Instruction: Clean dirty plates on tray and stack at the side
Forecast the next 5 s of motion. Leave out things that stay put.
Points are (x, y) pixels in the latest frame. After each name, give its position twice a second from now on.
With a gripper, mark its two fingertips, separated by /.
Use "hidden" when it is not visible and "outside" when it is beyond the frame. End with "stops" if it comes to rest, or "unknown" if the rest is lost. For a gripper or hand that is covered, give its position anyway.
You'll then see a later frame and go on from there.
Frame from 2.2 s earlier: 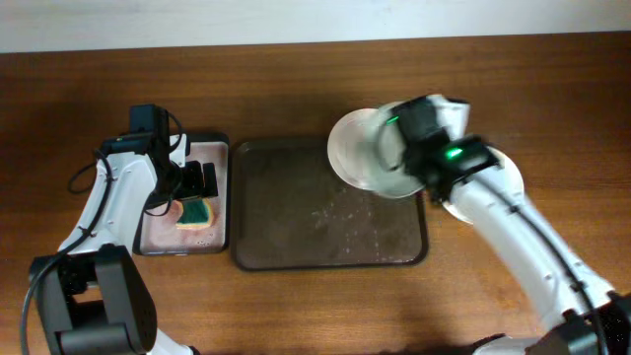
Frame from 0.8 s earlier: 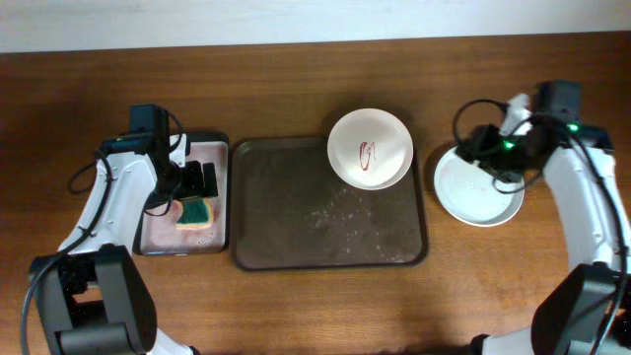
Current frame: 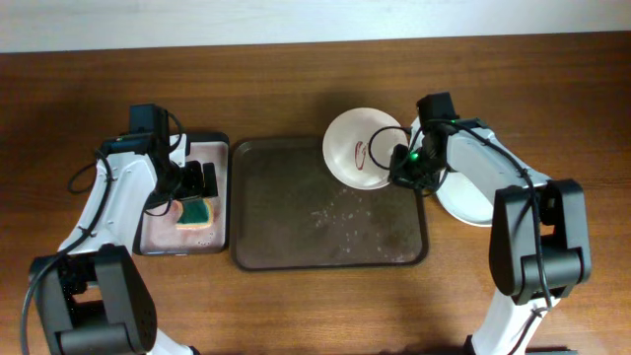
pinkish white plate: (366, 148) (335, 209) (335, 209) (327, 193) (335, 194) (339, 179) (313, 199) stops
robot's left gripper: (170, 199)/(215, 190) (170, 199)/(215, 189) (172, 198)/(217, 189) (172, 198)/(217, 189) (172, 198)/(217, 189) (178, 197)/(219, 188) (250, 186)/(251, 186) (263, 188)/(263, 188) (169, 177)/(204, 169) (192, 208)/(207, 205) (185, 208)/(211, 203)
robot's right gripper: (389, 180)/(394, 182) (371, 206)/(384, 209) (362, 177)/(376, 175) (365, 185)/(366, 185) (364, 195)/(377, 201) (379, 192)/(379, 193) (353, 206)/(354, 206) stops

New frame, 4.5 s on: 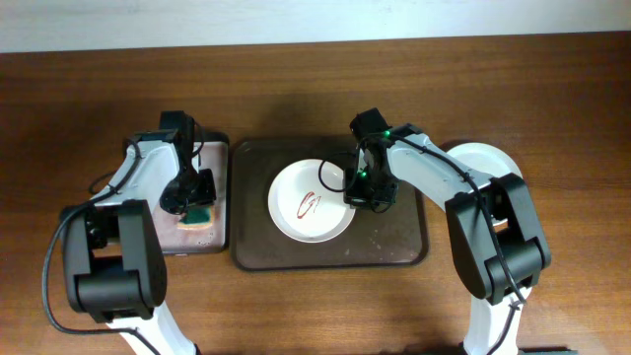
green and yellow sponge: (196, 206) (197, 207) (197, 208) (189, 177) (162, 130) (150, 120) (170, 147) (208, 165) (259, 176) (311, 187) (306, 196)
robot's left gripper: (192, 208)/(207, 205) (185, 208)/(211, 203) (199, 210)/(201, 209) (190, 179)/(190, 179) (164, 144)/(164, 144) (152, 135)/(152, 135) (157, 145)/(157, 145) (195, 199)/(195, 199) (254, 171)/(254, 171) (314, 192)/(314, 192) (314, 201)/(314, 201)

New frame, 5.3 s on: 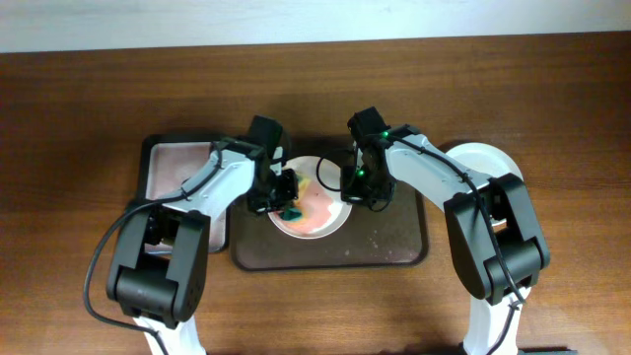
pinkish white plate: (309, 197) (311, 199) (311, 200) (312, 200) (319, 196) (352, 177) (367, 162) stops
green and yellow sponge: (292, 198) (309, 175) (292, 177) (275, 179) (253, 181) (213, 186) (201, 202) (202, 204) (202, 204) (200, 196) (203, 192)
robot's left gripper: (291, 205)/(291, 205) (310, 180)/(310, 180) (317, 190)/(317, 190) (286, 194)/(286, 194) (245, 184)/(245, 184) (195, 184)/(195, 184) (185, 203)/(211, 198) (175, 199)/(214, 192) (181, 195)/(214, 189) (194, 183)/(199, 182) (182, 210)/(214, 205)
robot's right gripper: (351, 203)/(351, 203) (352, 205)/(353, 205) (353, 205)/(353, 205) (350, 206)/(359, 207) (354, 206)/(355, 206) (395, 173)/(395, 173) (404, 153)/(404, 153) (402, 147)/(403, 147) stops

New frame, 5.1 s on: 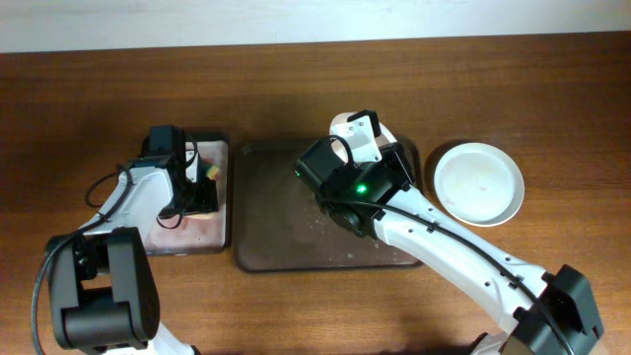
pinkish white plate: (367, 157) (367, 157) (361, 160) (371, 158) (431, 162) (480, 183) stops
robot's left gripper: (183, 208)/(213, 203) (195, 207)/(201, 206) (176, 198)/(221, 191) (178, 198)/(223, 191) (179, 198)/(223, 191) (179, 198)/(223, 190) (185, 248)/(230, 234) (174, 242)/(223, 233) (159, 245)/(214, 243) stops
robot's right gripper: (400, 149)/(400, 149) (400, 149)/(401, 149) (387, 153)/(388, 153) (407, 155)/(407, 155) (515, 174)/(515, 174) (483, 172)/(513, 192) (415, 207)/(459, 214) (429, 218)/(477, 219) (447, 225)/(500, 222) (451, 224)/(506, 221) (458, 208)/(516, 201)

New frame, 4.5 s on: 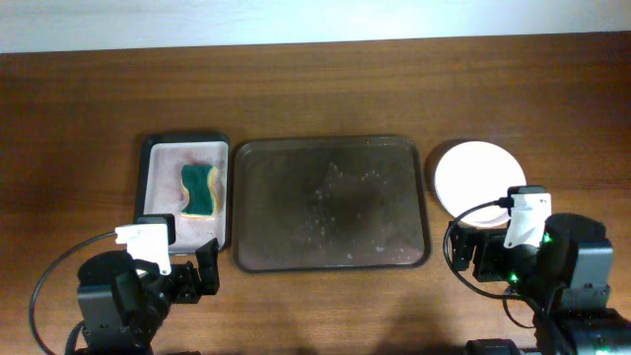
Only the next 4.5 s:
robot's left gripper: (159, 245)/(214, 243) (160, 245)/(215, 243) (160, 245)/(215, 243) (160, 245)/(215, 243) (160, 245)/(215, 243) (165, 242)/(220, 245) (166, 218)/(221, 222) (169, 225)/(222, 228) stops
robot's right gripper: (451, 224)/(506, 221) (458, 208)/(516, 201) (443, 213)/(495, 207) stops

